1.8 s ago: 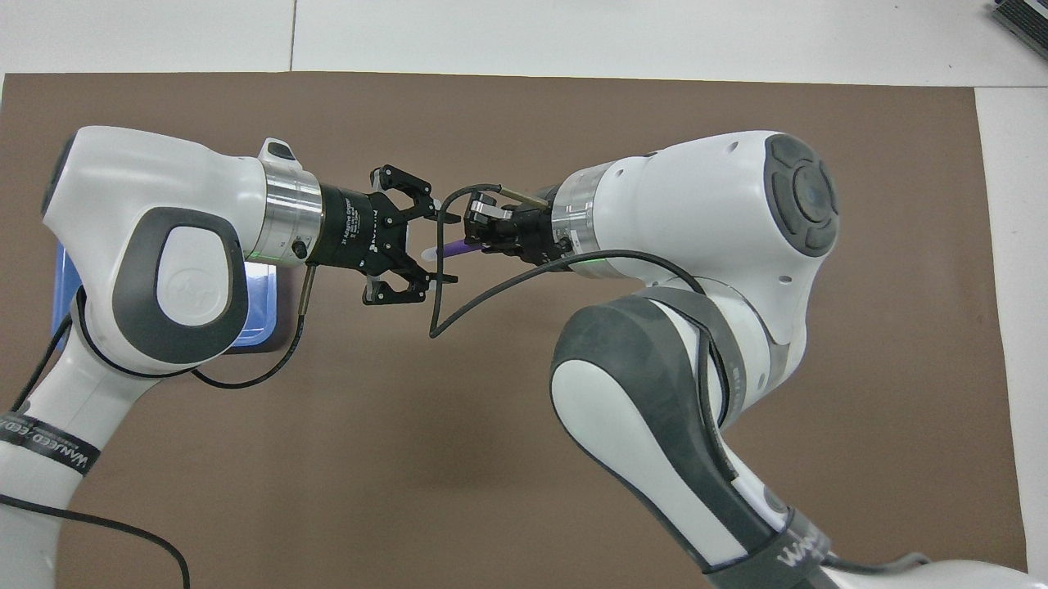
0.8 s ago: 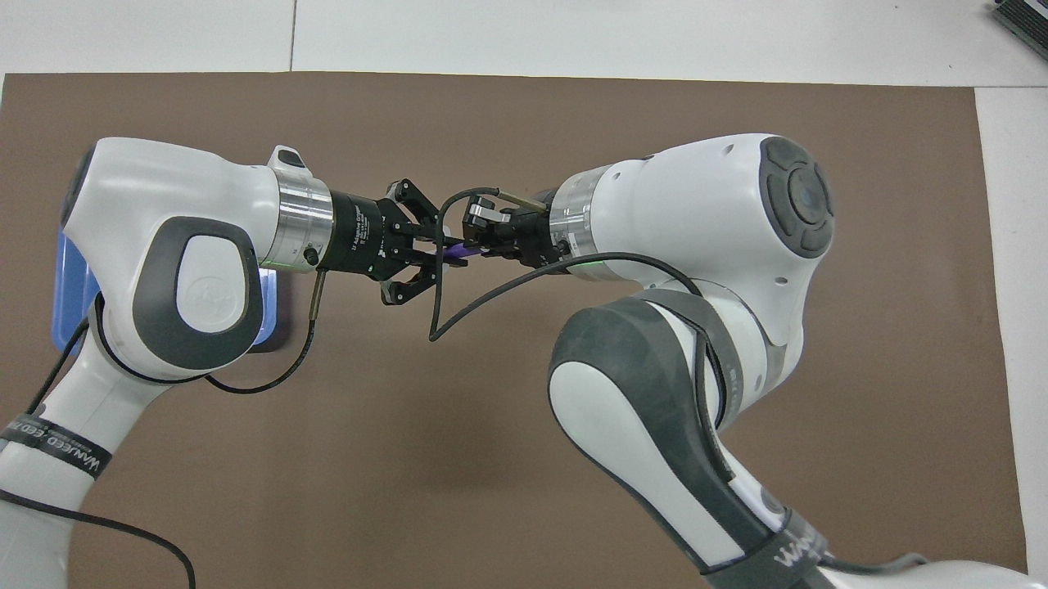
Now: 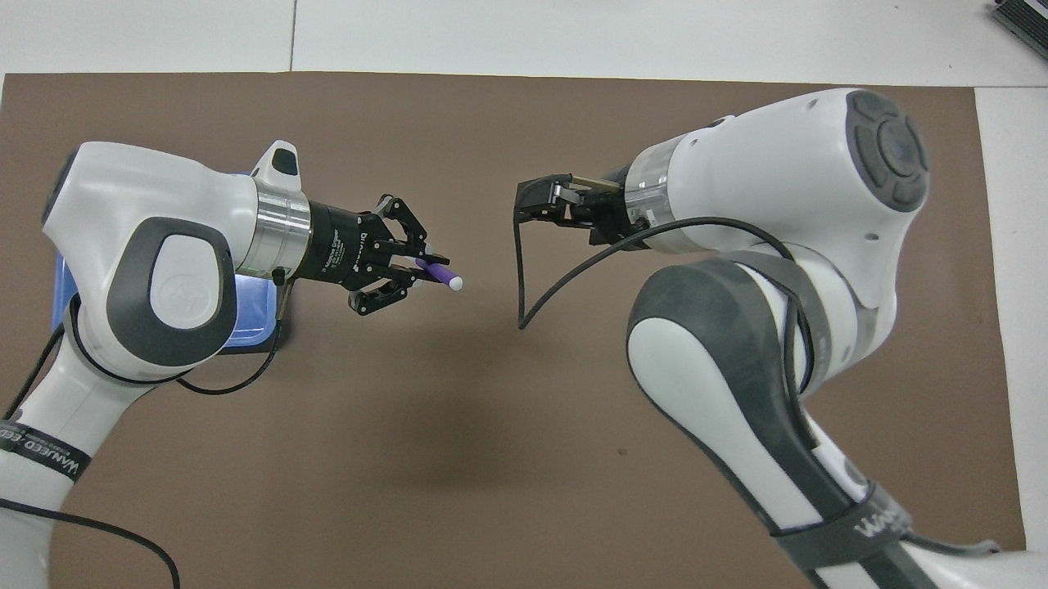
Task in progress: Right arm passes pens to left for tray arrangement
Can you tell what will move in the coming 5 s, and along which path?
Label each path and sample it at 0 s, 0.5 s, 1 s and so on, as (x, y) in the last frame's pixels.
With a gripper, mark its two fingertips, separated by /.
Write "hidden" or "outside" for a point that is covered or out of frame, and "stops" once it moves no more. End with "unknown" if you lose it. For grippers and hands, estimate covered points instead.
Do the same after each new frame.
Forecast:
purple pen: (427, 267) (411, 316) (330, 291) (259, 265) (190, 252) (165, 253) (160, 256) (161, 264) (168, 270) stops
robot's left gripper: (442, 260)/(437, 273) (423, 300)/(414, 309) (343, 285)/(332, 288) (257, 254)/(245, 254) (200, 246)/(188, 246) (175, 247)/(163, 247) (169, 253)/(158, 252) (171, 261)/(160, 260) (172, 265)/(160, 265) (188, 271)/(139, 271) (185, 255)/(126, 254)
robot's right gripper: (593, 234)/(526, 214) (766, 210)/(702, 216) (807, 207)/(745, 225) (815, 207)/(758, 226) (808, 220)/(767, 233) (811, 224)/(773, 236) (805, 215)/(767, 227) (802, 216)/(767, 227) (800, 216)/(772, 225) (798, 218)/(775, 225) (792, 220)/(780, 224)

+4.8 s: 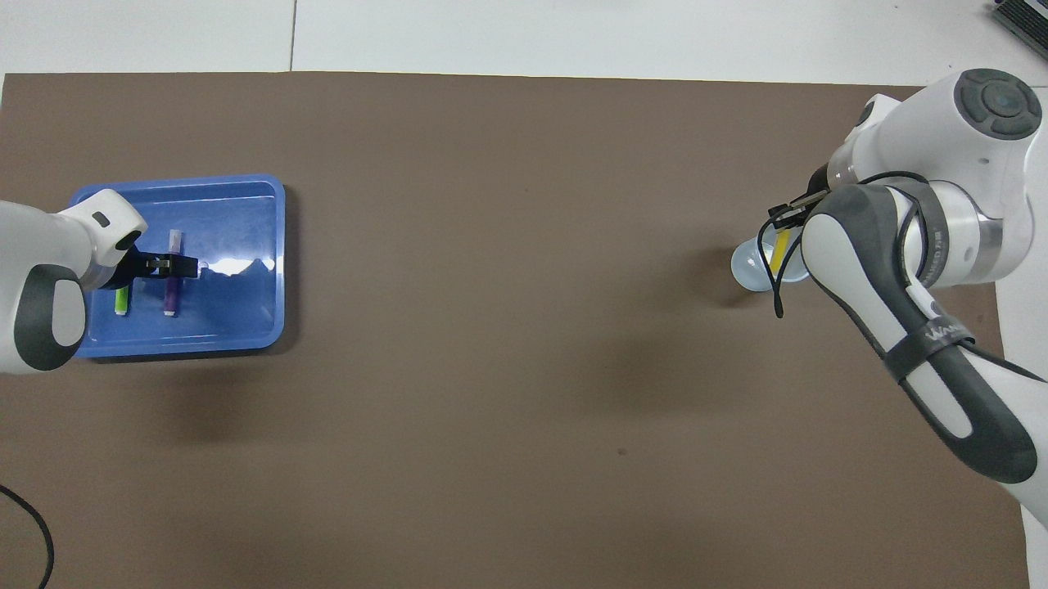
yellow pen: (781, 247) (781, 247) (803, 235) (801, 236) (738, 237) (633, 226) (543, 216) (506, 218) (483, 220) (465, 227) (457, 231)
robot's left gripper: (190, 269)/(133, 269) (181, 235)/(120, 234) (199, 227)/(138, 222) (193, 230)/(130, 227) (244, 249)/(188, 267) (259, 247)/(203, 266) (288, 257)/(242, 301) (299, 234)/(269, 299) (348, 211)/(336, 282) (384, 177)/(384, 250) (420, 173)/(424, 247)
robot's right gripper: (796, 219)/(777, 225) (793, 219)/(782, 223) (819, 199)/(808, 203) (840, 194)/(827, 197) (782, 207)/(768, 205) (679, 199)/(667, 190) (578, 201)/(569, 190) (557, 204)/(549, 192) (530, 211)/(522, 198) (512, 213)/(505, 201) (498, 221)/(490, 209)

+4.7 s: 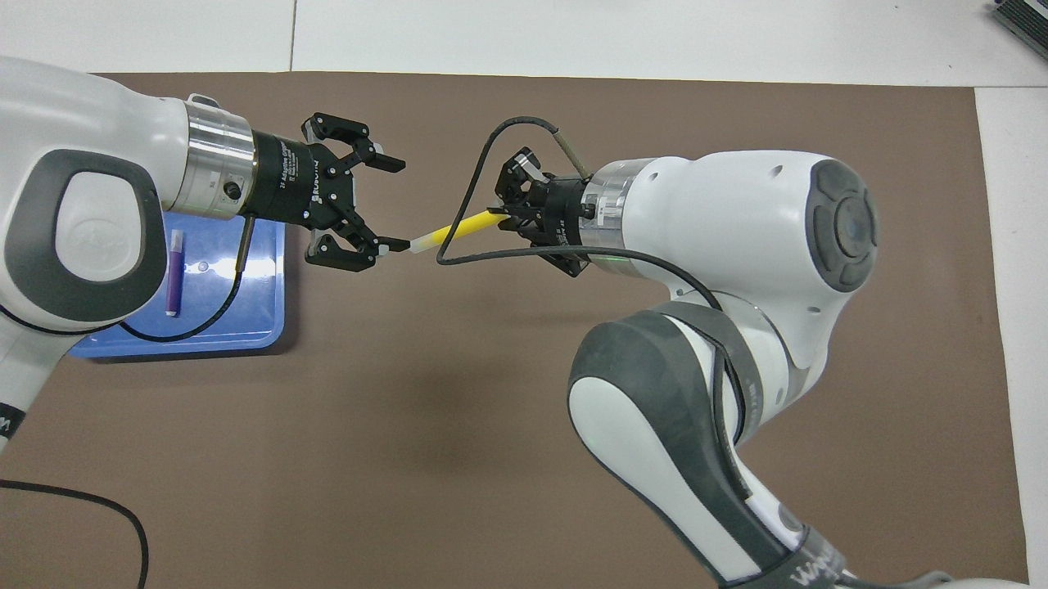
yellow pen: (458, 231) (457, 231) (455, 232) (455, 232) (453, 231) (448, 228) (434, 233) (404, 260) (377, 293) (312, 284) (253, 267)
robot's left gripper: (398, 168)/(402, 242) (427, 181)/(431, 253) (436, 205)/(439, 260) (450, 218)/(454, 262) (446, 222)/(449, 251) (445, 225)/(447, 239) (415, 221)/(415, 235) (399, 246)/(393, 259) (380, 274)/(370, 282) (318, 272)/(306, 275) (258, 253)/(246, 252)
robot's right gripper: (506, 219)/(498, 206) (499, 221)/(490, 209) (499, 222)/(490, 210) (499, 222)/(490, 210) (499, 222)/(490, 210) (497, 223)/(488, 209) (540, 234)/(498, 179) (688, 221)/(625, 185) (843, 225)/(771, 213) (919, 240)/(841, 235) (945, 244)/(864, 240)

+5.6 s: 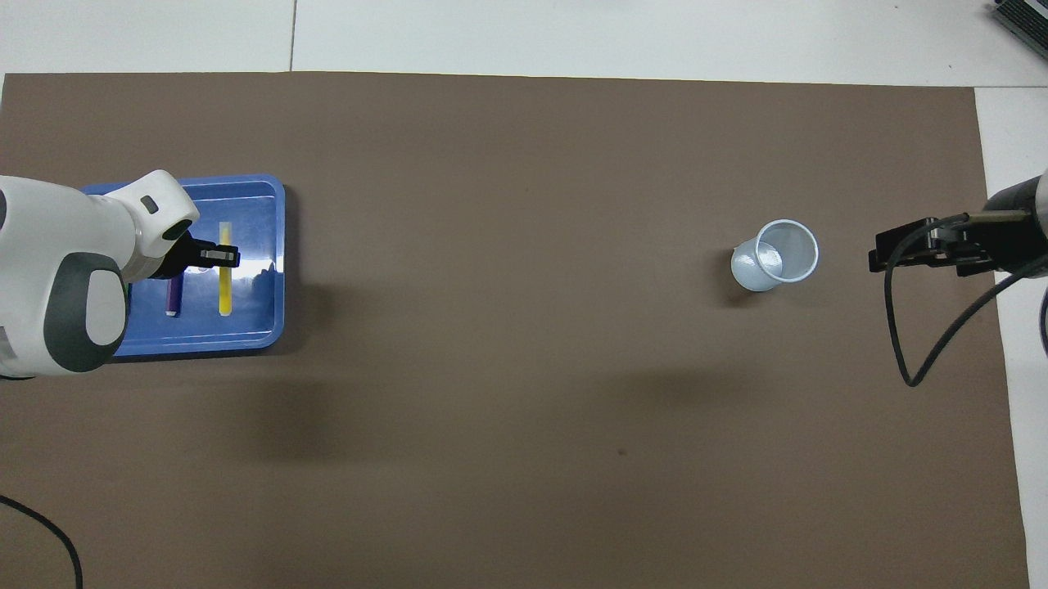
yellow pen: (224, 268) (237, 273) (236, 271) (237, 273) (239, 275) stops
robot's left gripper: (234, 258)/(223, 257) (246, 261)/(235, 261) (241, 260)/(230, 260) (241, 262)/(230, 262) (247, 265)/(236, 265) (255, 262)/(229, 263) (256, 258)/(224, 260) (247, 221)/(188, 227) (241, 218)/(172, 220) (230, 221)/(160, 223) (233, 223)/(161, 225)

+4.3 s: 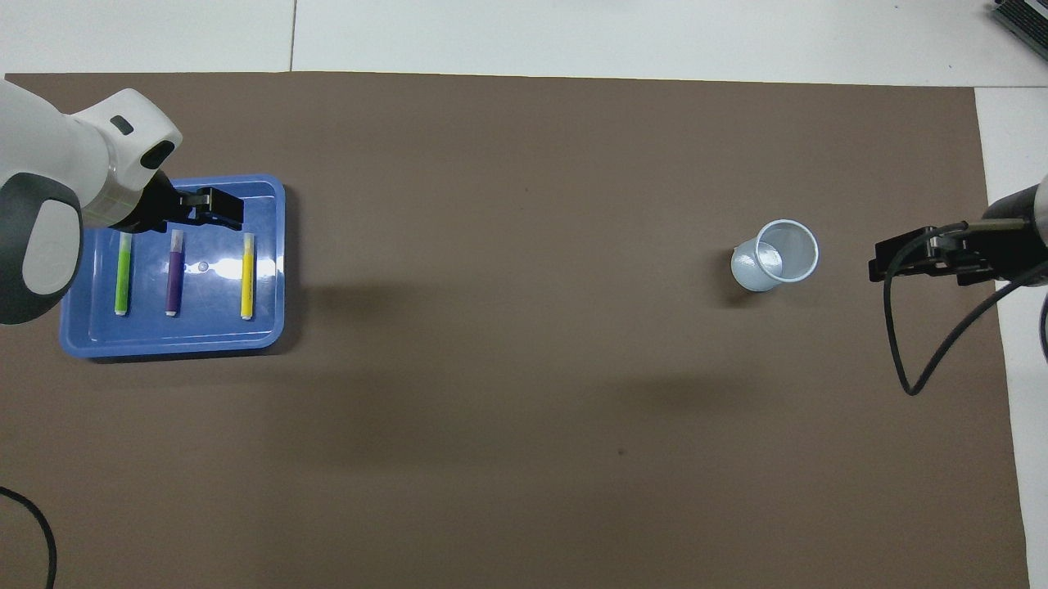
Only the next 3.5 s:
robot's left gripper: (234, 221)/(164, 223) (233, 223)/(162, 225) (220, 229)/(145, 230) (221, 241)/(141, 240) (182, 242)/(99, 237) (137, 268)/(47, 263) (111, 281)/(14, 275) (107, 282)/(9, 276)
robot's right gripper: (960, 275)/(876, 272) (958, 282)/(874, 278) (953, 283)/(869, 281) (952, 290)/(867, 289) (950, 294)/(865, 293) (935, 296)/(851, 297) stops

